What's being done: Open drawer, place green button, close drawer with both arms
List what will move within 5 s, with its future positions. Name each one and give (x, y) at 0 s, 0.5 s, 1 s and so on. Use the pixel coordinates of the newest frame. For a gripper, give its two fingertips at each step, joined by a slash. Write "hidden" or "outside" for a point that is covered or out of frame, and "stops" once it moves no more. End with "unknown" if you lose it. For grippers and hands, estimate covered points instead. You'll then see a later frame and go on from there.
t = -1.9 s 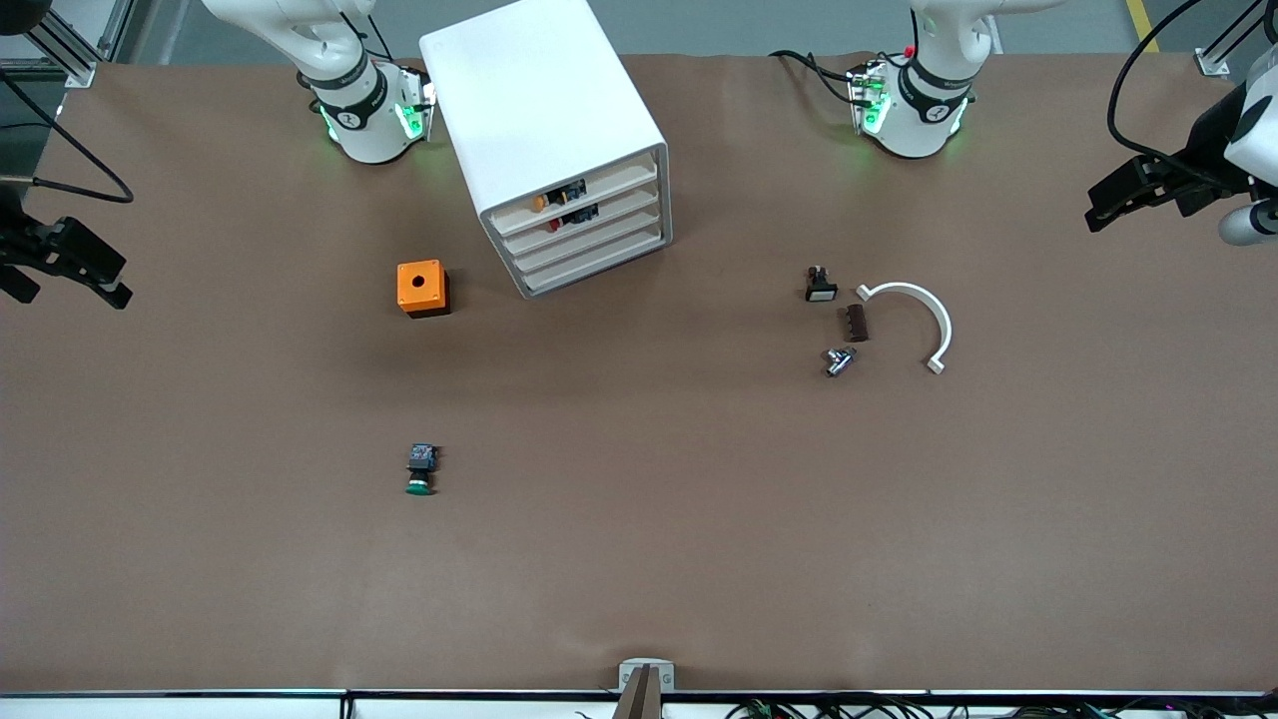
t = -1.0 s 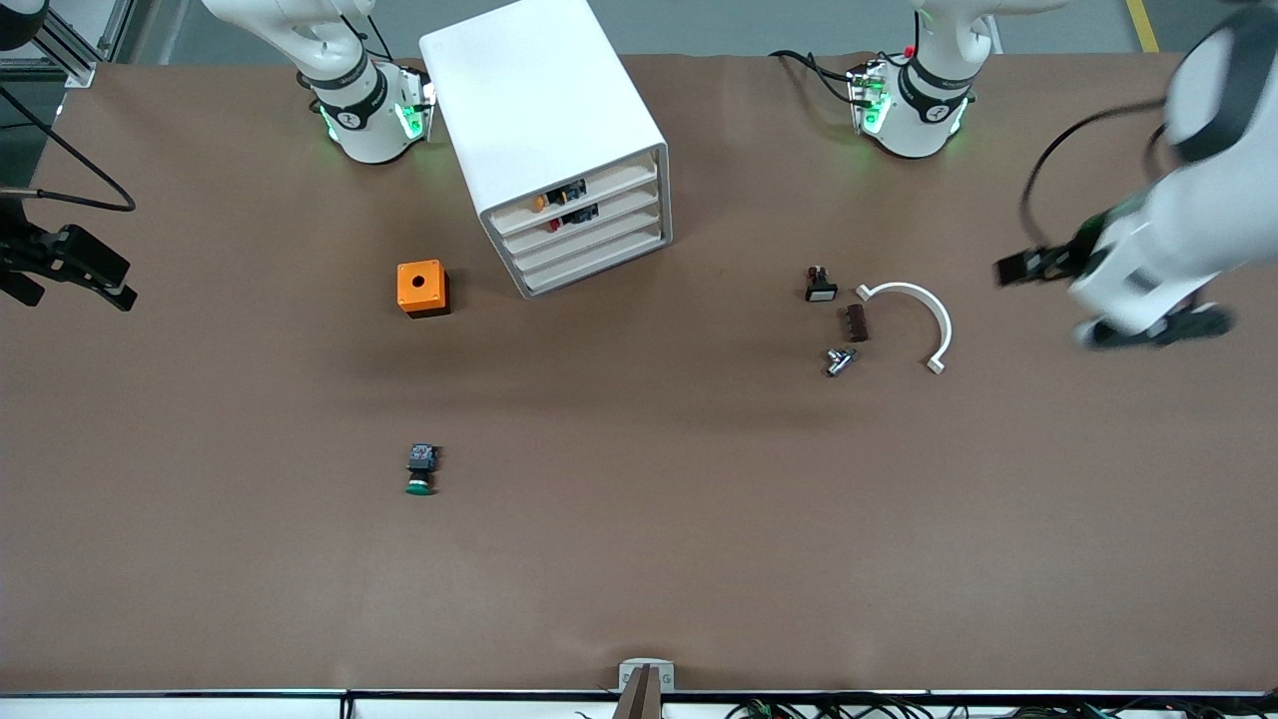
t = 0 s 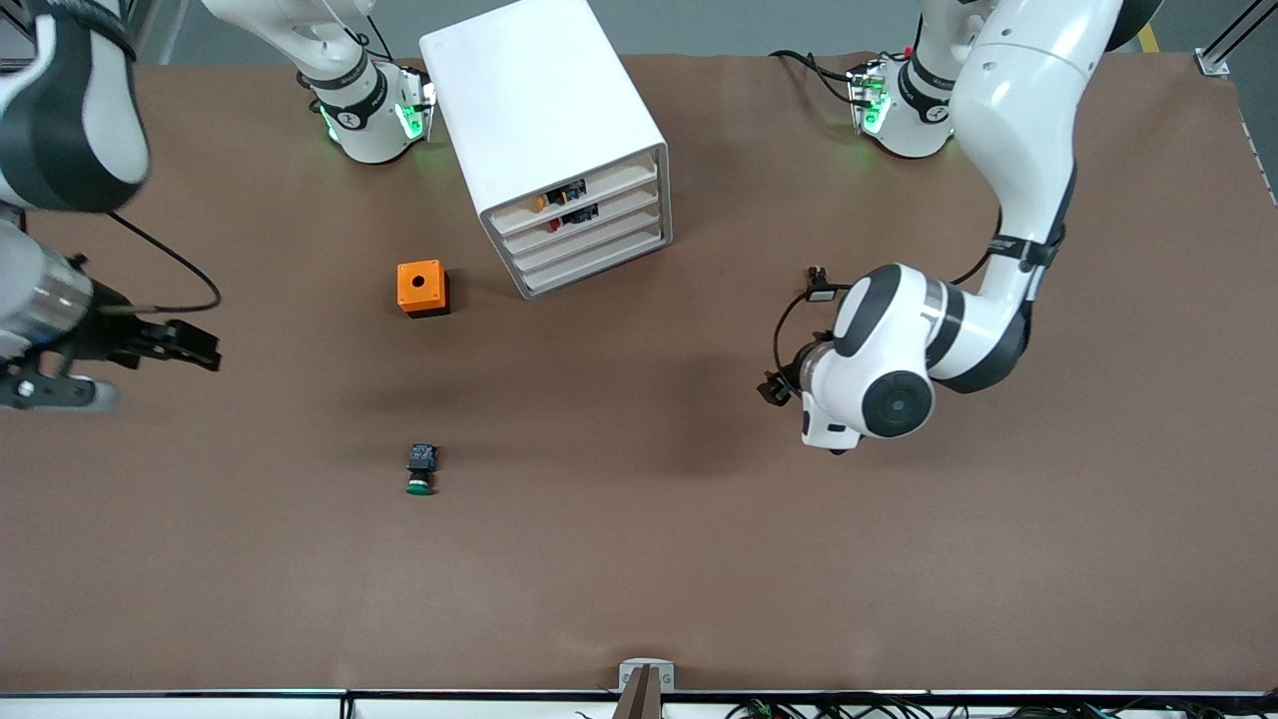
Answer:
green push button: (421, 469) (421, 469) (421, 469) (421, 469) (420, 471) (415, 474) (417, 471) (471, 413) (525, 355) (573, 314) (603, 323)
white drawer: (567, 200) (567, 200) (567, 200) (567, 200) (573, 211) (588, 240) (601, 266) (603, 270) stops
robot's left gripper: (771, 375)/(815, 339) (723, 352)/(740, 301) (657, 319)/(660, 273) (615, 280)/(608, 249) (594, 250)/(588, 227) (591, 240)/(590, 236) (625, 307)/(624, 303) (630, 333)/(628, 308) (700, 410)/(692, 365) (784, 436)/(777, 381) (825, 425)/(842, 368)
robot's right gripper: (138, 360)/(213, 362) (267, 418)/(330, 420) (362, 442)/(415, 451) (397, 447)/(445, 460) (396, 450)/(442, 460) (412, 456)/(434, 461) (405, 458)/(427, 465) (456, 390)/(476, 405) (530, 317)/(544, 338) (591, 294)/(601, 316) (622, 305)/(630, 327)

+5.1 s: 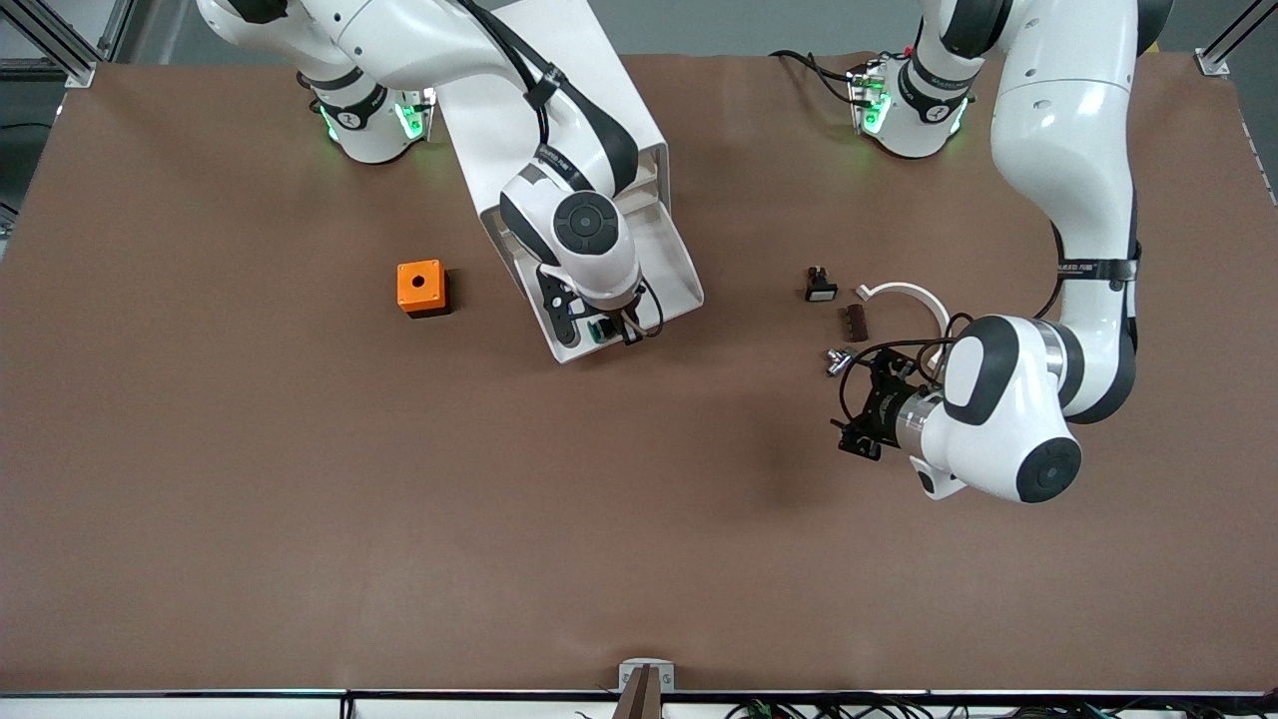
green push button: (611, 326) (613, 324) (613, 324) (613, 324) (613, 324) (613, 324) hidden hidden (573, 240) stops
white drawer: (605, 278) (605, 278) (605, 278) (605, 278) (605, 278) (596, 259) (577, 219) (567, 200) stops
robot's left gripper: (837, 420)/(860, 365) (830, 407)/(873, 367) (770, 399)/(822, 374) (685, 392)/(735, 379) (642, 364)/(691, 349) (604, 324)/(652, 308) (576, 272)/(623, 256) (575, 263)/(621, 248) (670, 371)/(717, 343) (790, 401)/(843, 366) (968, 380)/(1030, 344)
robot's right gripper: (622, 307)/(629, 328) (606, 294)/(625, 343) (440, 329)/(488, 374) (264, 360)/(329, 387) (171, 315)/(246, 332) (98, 306)/(182, 310) (70, 304)/(155, 307) (53, 295)/(139, 299) (45, 276)/(130, 281) stops

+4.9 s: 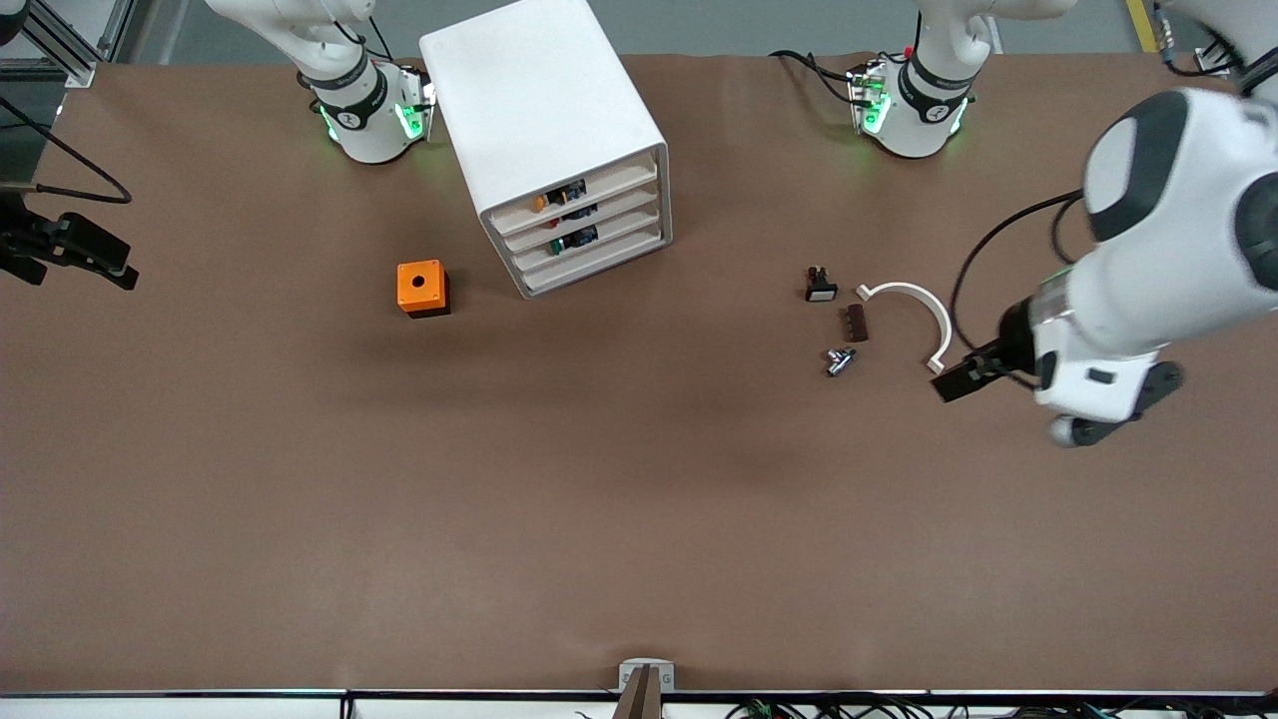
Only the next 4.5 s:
robot's left gripper: (939, 387)/(998, 350) (1017, 333)/(1086, 303) (1081, 265)/(1158, 246) (1053, 228)/(1132, 213) (1054, 220)/(1133, 206) (1061, 210)/(1141, 196) (1057, 213)/(1138, 199) (1051, 218)/(1131, 204) (1043, 225)/(1123, 212) (1039, 227)/(1119, 214)

